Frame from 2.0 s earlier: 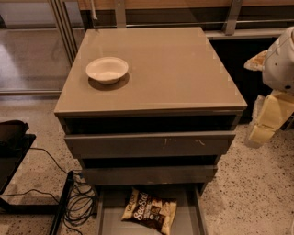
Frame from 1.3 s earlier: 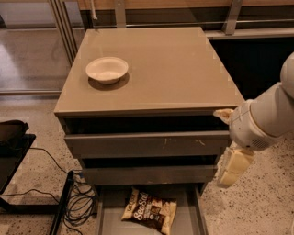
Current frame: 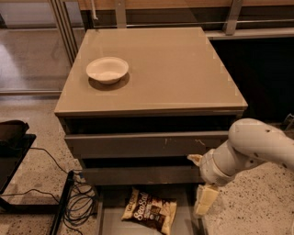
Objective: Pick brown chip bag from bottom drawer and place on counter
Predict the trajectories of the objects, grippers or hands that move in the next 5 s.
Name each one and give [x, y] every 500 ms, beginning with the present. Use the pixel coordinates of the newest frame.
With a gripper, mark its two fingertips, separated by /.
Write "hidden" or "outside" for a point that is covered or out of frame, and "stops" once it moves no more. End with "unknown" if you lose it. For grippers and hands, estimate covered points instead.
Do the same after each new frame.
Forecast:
robot gripper: [187, 157]/[197, 216] [181, 171]/[192, 227] [179, 179]/[187, 232] [179, 183]/[182, 233] [180, 182]/[179, 233] [176, 185]/[175, 233] [175, 190]/[170, 233] [172, 195]/[167, 233] [170, 198]/[164, 233] [166, 197]/[159, 233] [164, 197]/[155, 233]

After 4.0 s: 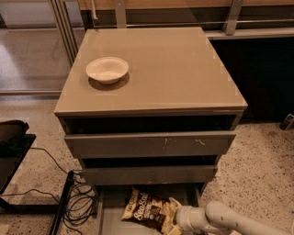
brown chip bag: [150, 211] [150, 211] [150, 211] [150, 211] [150, 212] [149, 212] [149, 213] [149, 213] [149, 213] [153, 212] [156, 211]
robot gripper: [170, 198]/[164, 233] [166, 197]/[159, 233] [164, 197]/[155, 233] [162, 197]/[151, 232] [161, 198]/[149, 229] [158, 201]/[148, 226] [155, 205]/[149, 220] [154, 206]/[149, 219] [155, 207]/[150, 218] [159, 206]/[154, 217] [163, 204]/[158, 215]

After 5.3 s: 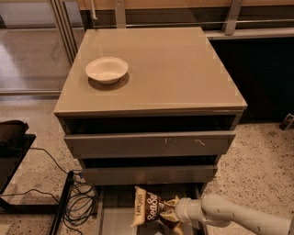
brown chip bag: [158, 210] [162, 205] [170, 196] [176, 187] [179, 187] [184, 184] [189, 173] [198, 151] [204, 131] [201, 126] [193, 112]
robot gripper: [165, 203]/[160, 214] [170, 197]/[165, 208] [179, 185]/[174, 198] [185, 178]/[180, 191] [189, 178]/[184, 192] [195, 174]/[189, 189] [203, 161]/[196, 179] [214, 139]/[206, 160] [223, 118]/[213, 140] [220, 113]/[210, 135] [211, 99]/[201, 119]

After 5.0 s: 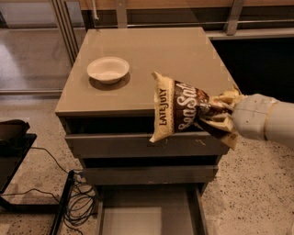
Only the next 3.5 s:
brown chip bag: [193, 112] [182, 89] [172, 75] [174, 64] [179, 64] [180, 65] stops
robot gripper: [211, 99]/[201, 119] [197, 79]/[186, 97] [189, 66]/[176, 82] [191, 57]/[178, 71] [194, 57]/[182, 70] [194, 58]/[182, 71] [195, 58]/[183, 70] [196, 54]/[181, 73]

